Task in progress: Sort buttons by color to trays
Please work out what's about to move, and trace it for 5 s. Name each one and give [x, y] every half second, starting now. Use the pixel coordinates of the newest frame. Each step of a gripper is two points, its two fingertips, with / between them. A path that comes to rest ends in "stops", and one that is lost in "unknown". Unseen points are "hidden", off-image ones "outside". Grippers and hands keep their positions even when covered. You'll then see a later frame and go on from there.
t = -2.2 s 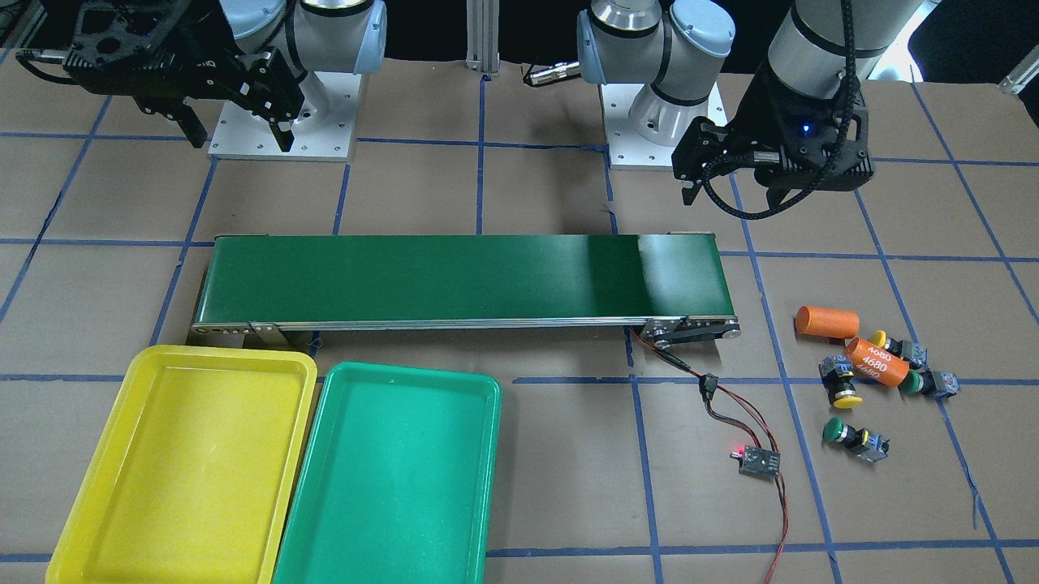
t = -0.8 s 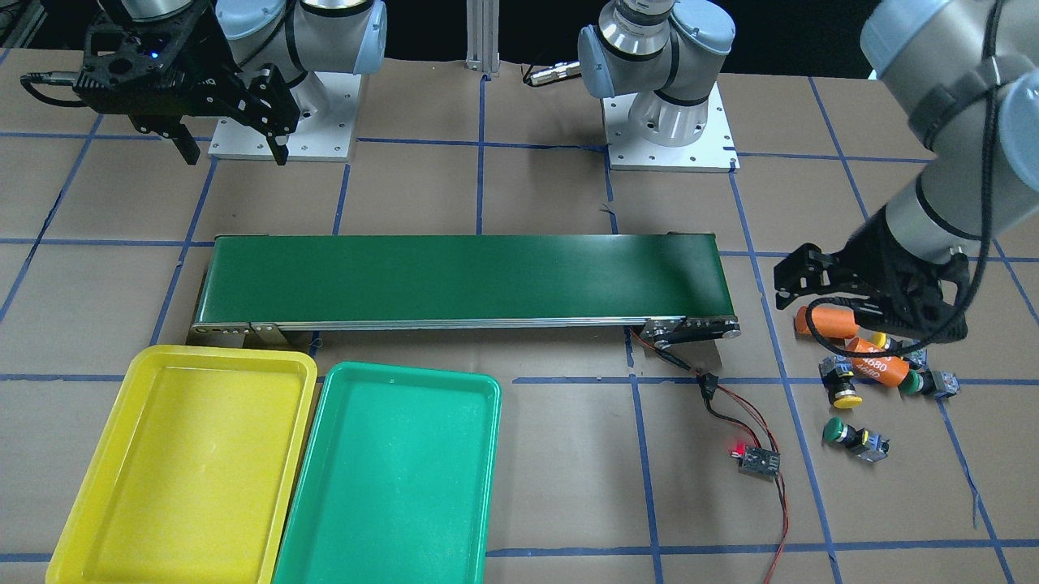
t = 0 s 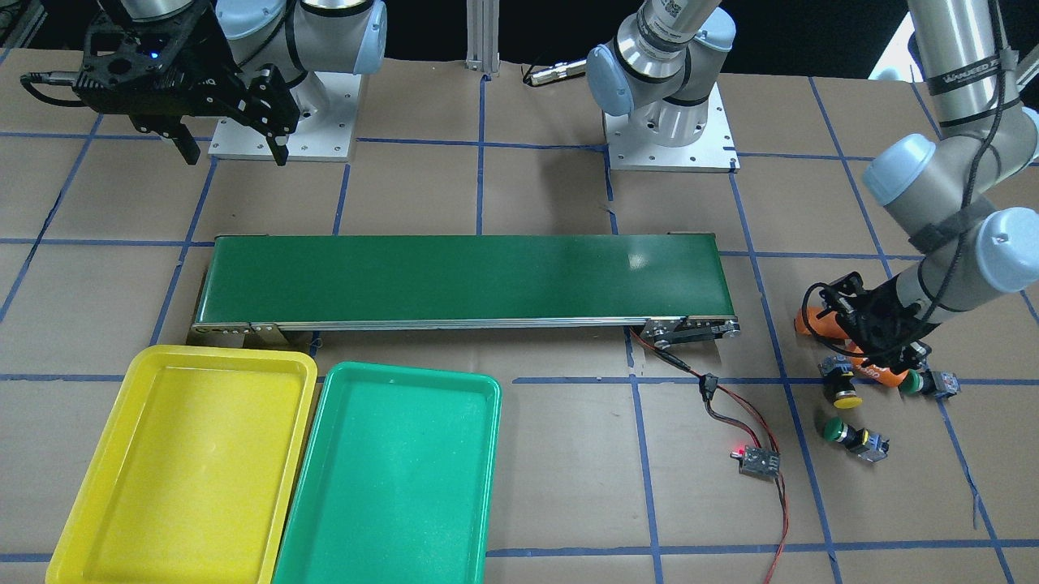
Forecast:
plain orange cylinder: [826, 323] [826, 323] [826, 321] [825, 318] [825, 318] [825, 318] [812, 312] [795, 305] [748, 289] [694, 271] [667, 264]
robot's left gripper: [861, 360]/[820, 316] [836, 358]/[806, 312] [842, 352]/[811, 305] [842, 340]/[813, 292] [833, 339]/[807, 292] [822, 341]/[797, 295] [818, 337]/[802, 310] [802, 325]/[783, 297] [699, 288]/[685, 260] [668, 277]/[657, 249] [705, 292]/[680, 243]

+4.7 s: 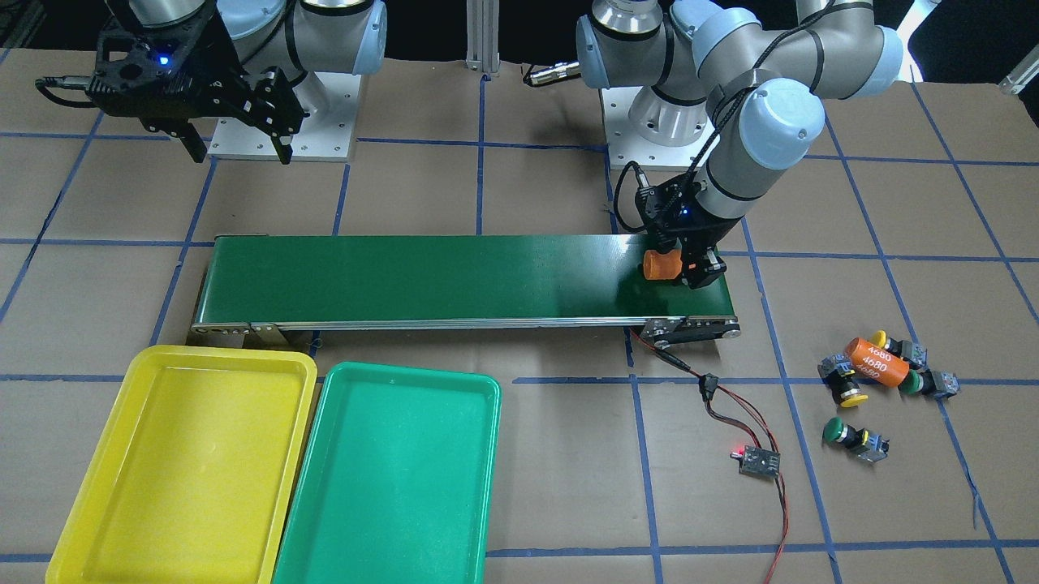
plain orange cylinder: [672, 264] [663, 264] [654, 263] [645, 263] [635, 263] [626, 263] [616, 263] [605, 263] [594, 263] [583, 263] [573, 263]
orange cylinder marked 4680: [877, 362] [877, 362] [877, 362] [877, 362] [877, 363] [877, 365] [877, 367] [828, 339] [775, 309] [722, 279] [702, 270]
robot's left gripper: [672, 278]/[657, 244] [755, 309]/[723, 257] [871, 361]/[846, 303] [897, 390]/[884, 336] [890, 392]/[879, 339] [883, 393]/[871, 344] [871, 384]/[862, 355] [872, 358]/[860, 329] [817, 322]/[808, 290] [727, 294]/[719, 264] [695, 295]/[687, 266]
robot's right gripper: [284, 157]/[205, 155] [285, 155]/[207, 153] [288, 156]/[210, 154] [289, 154]/[212, 152] [290, 152]/[214, 150] [255, 154]/[173, 144] stops

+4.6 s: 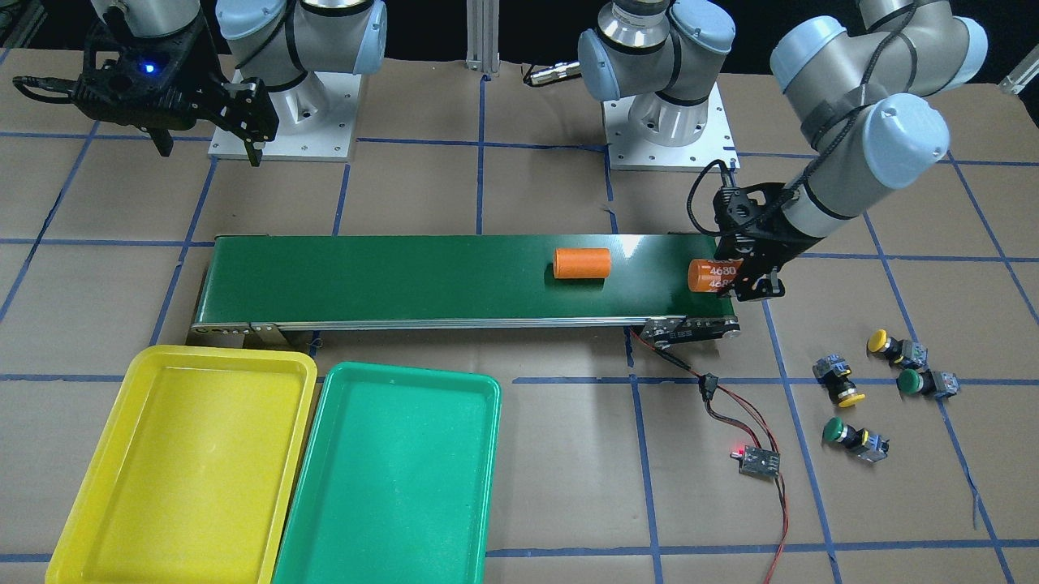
plain orange cylinder: [581, 263] [572, 263] [562, 263] [552, 263] [538, 263] [527, 263] [516, 263] [506, 264] [496, 264] [486, 264] [477, 264]
orange cylinder marked 4680: [716, 276] [700, 269] [685, 263] [670, 257] [656, 255] [646, 256] [636, 256] [626, 256] [616, 256] [606, 256] [597, 256]
yellow push button: [839, 381] [839, 381] [839, 381] [839, 381] [839, 381] [839, 381] [839, 382] [838, 382] [831, 370] [795, 323] [714, 277]
robot's left gripper: [720, 294]/[712, 264] [693, 295]/[685, 266] [699, 294]/[683, 251] [786, 313]/[742, 263] [860, 357]/[800, 326] [891, 364]/[831, 359] [879, 358]/[826, 363] [855, 361]/[808, 371] [836, 361]/[819, 364] [793, 304]/[774, 304] [710, 252]/[691, 251]
robot's right gripper: [254, 158]/[171, 149] [254, 158]/[172, 148] [257, 158]/[175, 148] [257, 155]/[175, 145] [257, 156]/[175, 147] [257, 156]/[176, 147] [262, 159]/[183, 149] [265, 158]/[187, 149] [266, 159]/[188, 150] [267, 163]/[190, 154] [266, 175]/[189, 165]

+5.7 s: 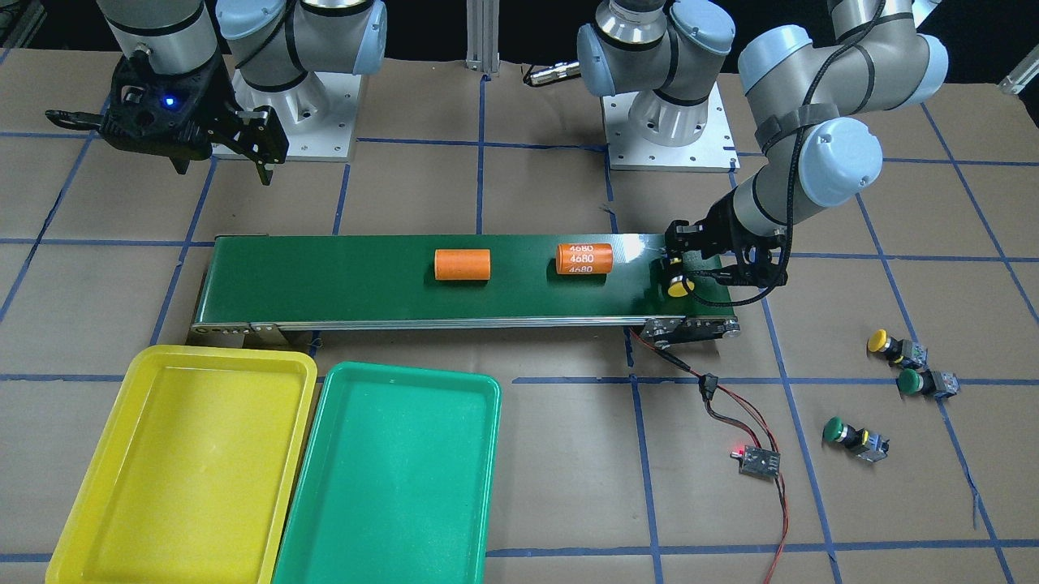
plain orange cylinder: [463, 264] [450, 264] [437, 264] [424, 264] [412, 264] [401, 264] [390, 264] [379, 264] [366, 264] [352, 264] [339, 264]
orange cylinder marked 4680: [584, 258] [572, 261] [560, 263] [548, 265] [537, 267] [526, 268] [515, 268] [504, 268] [491, 268] [478, 268] [465, 268]
yellow push button: [675, 273] [664, 273] [653, 273] [642, 273] [630, 273] [619, 273] [609, 273] [599, 274] [587, 274] [574, 274] [561, 274]
green push button: [856, 438] [856, 438] [856, 438] [856, 438] [856, 438] [843, 427] [823, 408] [802, 388] [767, 359] [721, 320] [676, 284]
robot's left gripper: [712, 259]/[672, 259] [804, 326]/[745, 332] [908, 443]/[853, 458] [921, 453]/[872, 472] [896, 451]/[851, 472] [877, 437]/[834, 457] [865, 439]/[842, 449] [818, 394]/[801, 398] [737, 328]/[717, 327] [692, 286]/[673, 283] [705, 285]/[670, 280]
robot's right gripper: [262, 178]/[185, 167] [263, 182]/[187, 172] [264, 185]/[187, 174] [262, 184]/[186, 173] [264, 182]/[189, 170] [267, 180]/[193, 169] [289, 179]/[217, 171] [309, 184]/[240, 182] stops

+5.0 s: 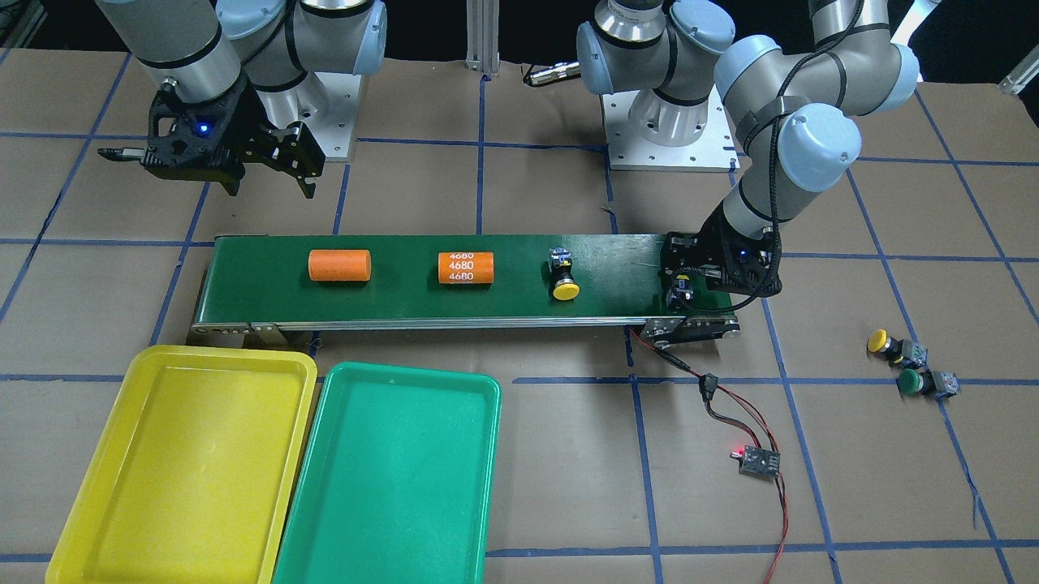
plain orange cylinder: [339, 264] [327, 264] [315, 264] [302, 264] [291, 264] [279, 264] [267, 264] [254, 264] [242, 264] [232, 264] [221, 263]
orange cylinder marked 4680: [466, 268] [454, 268] [442, 268] [431, 268] [419, 268] [407, 268] [395, 268] [383, 268] [370, 268] [360, 268] [351, 268]
yellow push button: [562, 274] [550, 274] [539, 274] [528, 274] [517, 274] [506, 274] [494, 274] [482, 274] [469, 274] [460, 274] [450, 274]
green push button: [677, 284] [666, 284] [655, 284] [643, 284] [632, 284] [621, 284] [610, 284] [598, 284] [586, 284] [576, 284] [567, 284]
yellow push button: [896, 349] [896, 349] [896, 349] [896, 349] [894, 349] [892, 349] [880, 340] [857, 323] [833, 305] [769, 292] [704, 279]
robot's left gripper: [702, 285]/[669, 280] [814, 310]/[754, 307] [924, 344]/[873, 357] [933, 356]/[892, 374] [922, 361]/[884, 379] [899, 349]/[870, 363] [897, 345]/[870, 357] [890, 335]/[871, 342] [840, 308]/[814, 306] [727, 272]/[701, 263] [689, 272]/[664, 263]
robot's right gripper: [308, 191]/[239, 188] [306, 192]/[237, 188] [304, 193]/[234, 188] [305, 194]/[236, 189] [307, 201]/[238, 196] [310, 203]/[243, 198] [312, 215]/[245, 209] [334, 218]/[268, 212] [369, 222]/[304, 217] [411, 237]/[347, 232] [454, 247]/[393, 243]

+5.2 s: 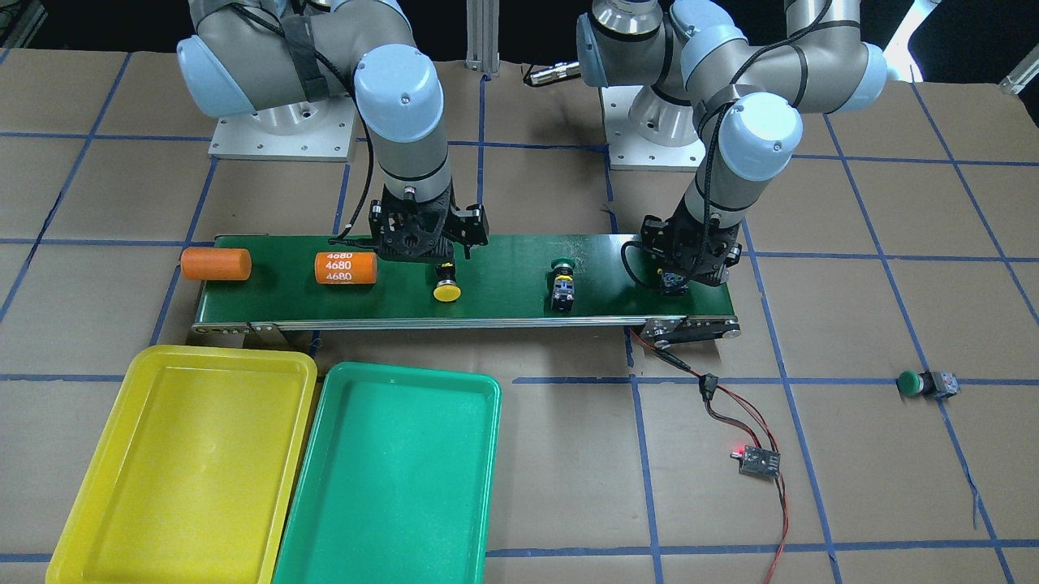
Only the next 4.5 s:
plain orange cylinder: [216, 263] [182, 275] [148, 288] [132, 294] [132, 294] [132, 294] hidden hidden hidden [132, 294]
orange cylinder marked 4680: [346, 268] [333, 268] [321, 268] [309, 268] [296, 268] [284, 268] [272, 268] [260, 268] [248, 268] [235, 268]
yellow push button: [445, 274] [435, 275] [425, 275] [370, 305] [272, 362] [177, 417] [190, 428] [198, 435] stops
green push button: [562, 284] [550, 284] [538, 284] [526, 284] [515, 284] [503, 284] [491, 285] [479, 286] [468, 286] [456, 286]
yellow push button: [672, 273] [660, 273] [649, 273] [637, 273] [625, 273] [613, 273] [603, 273] [592, 273] [581, 273] [570, 273]
green push button: [929, 383] [929, 383] [929, 383] [929, 383] [929, 383] [929, 383] [923, 380] [900, 368] [848, 340] [797, 312]
robot's left gripper: [679, 275]/[654, 266] [706, 280]/[651, 262] [821, 323]/[757, 313] [953, 383]/[888, 372] [986, 410]/[928, 374] [969, 410]/[924, 367] [954, 407]/[914, 365] [932, 391]/[910, 369] [928, 371]/[900, 355] [817, 310]/[789, 308]
robot's right gripper: [467, 254]/[408, 252] [459, 258]/[403, 255] [439, 272]/[409, 271] [415, 284]/[392, 282] [271, 352]/[245, 346] [195, 409]/[171, 403] [206, 412]/[162, 401] [278, 365]/[210, 353] [413, 277]/[347, 273] [460, 263]/[401, 261]

